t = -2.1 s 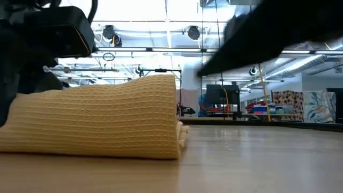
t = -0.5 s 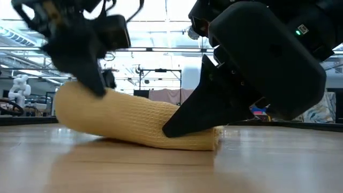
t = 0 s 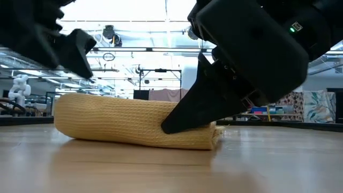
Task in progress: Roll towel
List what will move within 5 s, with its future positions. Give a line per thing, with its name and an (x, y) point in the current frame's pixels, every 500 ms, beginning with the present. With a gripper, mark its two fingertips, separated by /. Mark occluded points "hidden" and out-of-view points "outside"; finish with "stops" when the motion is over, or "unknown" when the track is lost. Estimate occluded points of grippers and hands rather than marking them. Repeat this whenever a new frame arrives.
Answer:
yellow waffle-weave towel: (137, 122) (131, 122) (122, 121) (114, 122) (114, 123) (122, 124) (112, 121) (107, 121) (107, 123) (116, 122) (125, 122)
robot's left gripper: (92, 76)/(59, 66) (103, 112)/(55, 140) (77, 123)/(68, 126) (62, 139)/(51, 137) (71, 132)/(64, 128) (73, 135)/(66, 131) (70, 106)/(37, 87) (53, 65)/outside (58, 96)/outside (74, 121)/(29, 140) (64, 142)/(52, 145)
robot's right gripper: (174, 140)/(179, 138) (171, 142)/(177, 141) (172, 137)/(176, 133) (198, 69)/(194, 70) (173, 111)/(176, 93) (172, 134)/(178, 128) (165, 146)/(172, 146) (159, 158)/(168, 162) (155, 158)/(166, 165) (154, 158)/(164, 164) (170, 104)/(177, 117)

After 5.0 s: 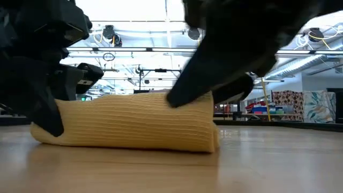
yellow waffle-weave towel: (125, 122) (108, 118) (113, 117) (133, 117) (137, 119) (129, 118) (119, 117) (109, 115) (117, 119) (125, 122) (129, 123)
robot's left gripper: (64, 142)/(52, 145) (38, 138)/(18, 134) (50, 130)/(37, 122) (71, 131)/(59, 123) (101, 91)/(85, 75) (85, 91)/(28, 84) (91, 110)/(54, 119) (48, 113)/(36, 109) (65, 107)/(60, 102) (70, 123)/(65, 118) (85, 100)/(66, 83)
robot's right gripper: (170, 104)/(177, 117) (217, 37)/(200, 58) (171, 98)/(175, 87) (175, 115)/(186, 115) (186, 133)/(189, 132) (190, 139)/(193, 137) (191, 141)/(194, 139) (222, 114)/(214, 107) (176, 49)/(175, 55) (157, 128)/(171, 120) (162, 138)/(176, 129)

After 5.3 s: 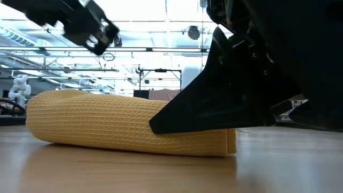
yellow waffle-weave towel: (131, 124) (130, 125) (130, 125) (130, 124) (132, 125) (136, 126) (143, 128) (149, 129) (155, 131) stops
robot's left gripper: (97, 34)/(63, 7) (96, 96)/(89, 95) (82, 59)/(80, 58) (74, 64)/(73, 63) (82, 92)/(80, 92) (91, 106)/(90, 106) (98, 103)/(96, 102) (105, 55)/(104, 54) (113, 122)/(112, 122) (138, 119)/(138, 119) (135, 127)/(135, 126)
robot's right gripper: (161, 137)/(176, 129) (160, 136)/(176, 130) (160, 137)/(176, 130) (159, 136)/(176, 130) (160, 136)/(176, 130) (162, 52)/(179, 71) (140, 76)/(157, 92) (154, 115)/(156, 115) (164, 130)/(164, 130) (159, 127)/(159, 127) (161, 77)/(161, 77)

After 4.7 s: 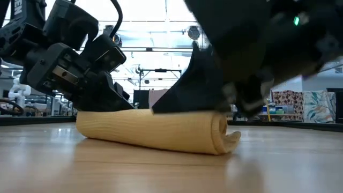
yellow waffle-weave towel: (157, 131) (153, 131) (143, 130) (124, 128) (118, 127) stops
robot's left gripper: (137, 124)/(137, 123) (134, 127)/(133, 126) (113, 132)/(112, 131) (107, 100)/(106, 99) (92, 93)/(90, 92) (93, 61)/(92, 60) (116, 3)/(115, 2) (108, 53)/(107, 53) (114, 71)/(114, 71) (109, 72)/(109, 72) (102, 63)/(102, 63)
robot's right gripper: (158, 116)/(158, 116) (163, 111)/(163, 111) (158, 124)/(158, 124) (142, 116)/(142, 116) (150, 92)/(150, 92) (154, 40)/(154, 40) outside (238, 51)/(238, 51) (258, 57)/(257, 57) (261, 63)/(261, 63) (269, 68)/(269, 68)

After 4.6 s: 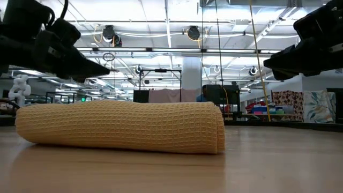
robot's left gripper: (109, 70)/(109, 70) (101, 62)/(101, 62) (92, 57)/(92, 57) (86, 58)/(86, 58) (84, 54)/(84, 54) (82, 42)/(82, 42) (84, 45)/(84, 45) (88, 49)/(88, 49) stops
robot's right gripper: (262, 64)/(262, 64) (269, 65)/(269, 65) (277, 52)/(277, 52) (278, 39)/(278, 39) (279, 44)/(279, 44) stops

